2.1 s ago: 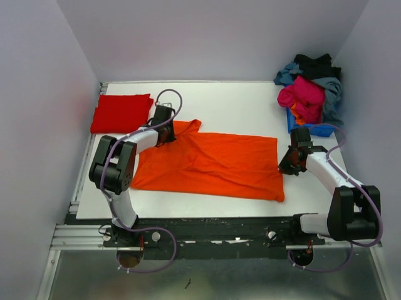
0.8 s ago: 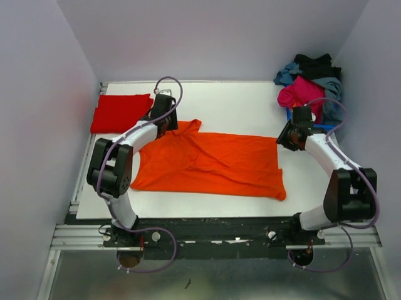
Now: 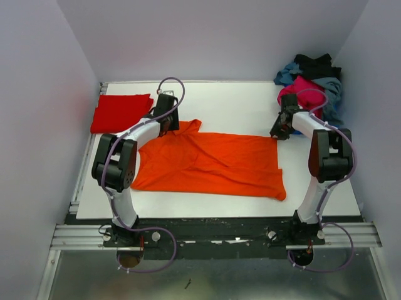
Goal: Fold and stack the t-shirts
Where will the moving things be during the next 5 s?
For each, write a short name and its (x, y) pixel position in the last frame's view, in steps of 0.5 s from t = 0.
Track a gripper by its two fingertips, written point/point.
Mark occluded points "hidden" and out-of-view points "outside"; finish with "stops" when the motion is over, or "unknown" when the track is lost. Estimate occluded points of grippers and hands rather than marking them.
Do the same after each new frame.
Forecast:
robot's left gripper: (167, 126)/(176, 126) (169, 125)/(178, 125) (170, 129)/(178, 128) (173, 132)/(175, 132) (173, 132)/(177, 131) (173, 131)/(178, 131) (176, 131)/(176, 131) (172, 119)/(172, 119) (163, 117)/(163, 117) (156, 128)/(156, 128) (154, 137)/(154, 137)
robot's right gripper: (273, 137)/(277, 139) (276, 141)/(276, 141) (277, 139)/(277, 139) (277, 139)/(277, 139) (277, 139)/(277, 139) (277, 139)/(277, 139) (277, 139)/(277, 139) (279, 135)/(279, 135) (280, 141)/(280, 141) (282, 150)/(282, 150) (283, 160)/(283, 160)

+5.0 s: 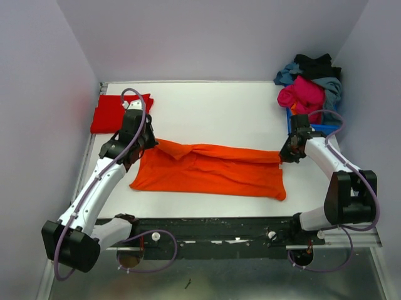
robot's left gripper: (154, 138)/(154, 138) (152, 145)/(152, 145) (155, 168)/(155, 168) (154, 163)/(154, 163) (153, 160)/(153, 160) (151, 155)/(151, 155) (152, 153)/(152, 153) (153, 154)/(153, 154) (152, 152)/(152, 152) (151, 158)/(151, 158) (156, 177)/(156, 177)
robot's right gripper: (283, 160)/(283, 160) (285, 161)/(285, 161) (285, 166)/(285, 166) (281, 152)/(287, 155) (226, 161)/(231, 162) (184, 167)/(187, 167) (178, 171)/(182, 171) (177, 173)/(181, 172) (181, 175)/(181, 175) (183, 178)/(183, 178) (188, 181)/(188, 181)

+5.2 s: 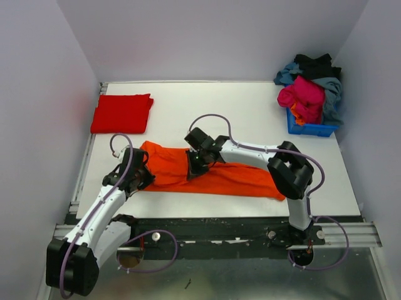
orange t-shirt: (208, 172) (208, 172) (208, 172) (208, 172) (208, 172) (208, 172) (207, 172) (212, 169) (215, 162) stops
robot's left gripper: (154, 179)/(154, 179) (154, 185)/(154, 185) (141, 169)/(150, 161) (147, 157)/(147, 157) (154, 152)/(154, 152) (150, 151)/(150, 151) (152, 149)/(152, 149) (164, 145)/(164, 145) (202, 124)/(202, 124) (227, 115)/(227, 115) (223, 112)/(223, 112)
robot's right gripper: (188, 180)/(188, 180) (190, 177)/(190, 177) (195, 171)/(197, 171) (222, 171)/(222, 171) (241, 174)/(241, 174) (259, 168)/(259, 168) (264, 157)/(264, 157) (262, 163)/(262, 163) (253, 176)/(253, 176) (223, 193)/(223, 193) (238, 152)/(238, 152)

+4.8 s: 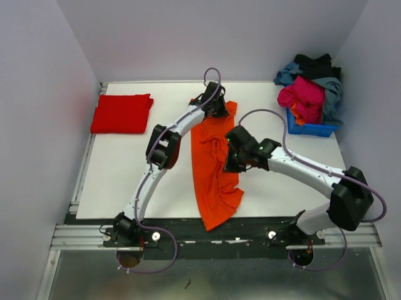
orange t-shirt: (214, 159) (214, 161) (214, 161) (216, 160) (215, 151) (215, 148) (215, 148) (215, 148) (216, 149) stops
robot's left gripper: (227, 114)/(227, 114) (215, 99)/(215, 99) (201, 134)/(201, 134) (201, 136)/(201, 136) (202, 119)/(202, 119) (195, 124)/(198, 123) (180, 157)/(186, 155) (181, 180)/(188, 178) (185, 188)/(192, 186) (186, 198)/(193, 196) (194, 204)/(194, 204)
robot's right gripper: (224, 170)/(224, 170) (236, 134)/(236, 134) (230, 127)/(230, 127) (230, 132)/(230, 132) (232, 118)/(232, 118) (238, 120)/(238, 120) (239, 164)/(242, 165) (237, 190)/(241, 190) (239, 199)/(239, 199) (241, 203)/(243, 203) (242, 205)/(244, 205)

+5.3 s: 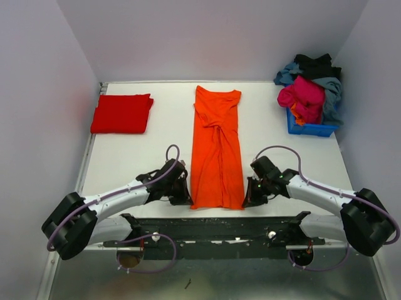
orange t-shirt: (217, 151) (217, 143) (217, 133) (217, 129) stops
robot's left gripper: (194, 203)/(194, 203) (196, 187)/(196, 187) (195, 143)/(195, 143) (200, 128)/(200, 128) (194, 125)/(194, 125) (195, 123)/(196, 123) (183, 138)/(194, 133) (188, 151)/(196, 148) (190, 155)/(197, 153) (194, 157)/(194, 157) (192, 158)/(192, 158)
robot's right gripper: (243, 206)/(243, 206) (241, 190)/(241, 190) (238, 151)/(238, 151) (240, 129)/(240, 129) (242, 126)/(242, 126) (241, 123)/(243, 124) (242, 139)/(251, 142) (239, 152)/(246, 154) (237, 152)/(242, 154) (241, 158)/(241, 158) (245, 156)/(252, 158)

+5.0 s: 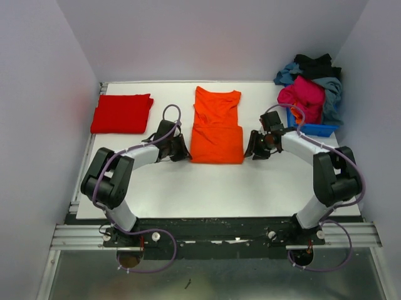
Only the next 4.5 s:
orange t-shirt: (217, 128) (217, 128) (217, 128) (217, 133) (217, 143) (217, 137) (217, 133) stops
robot's left gripper: (192, 158)/(192, 158) (188, 160)/(194, 159) (193, 160)/(195, 159) (192, 159)/(192, 159) (188, 168)/(188, 168) (190, 133)/(190, 133) (193, 114)/(193, 114) (187, 118)/(197, 114) (187, 137)/(192, 135) (192, 139)/(196, 138)
robot's right gripper: (245, 156)/(252, 158) (240, 160)/(245, 162) (241, 161)/(241, 161) (246, 163)/(246, 163) (252, 171)/(252, 171) (245, 134)/(245, 134) (245, 116)/(245, 116) (244, 117)/(254, 122) (243, 141)/(248, 143) (238, 141)/(241, 142)

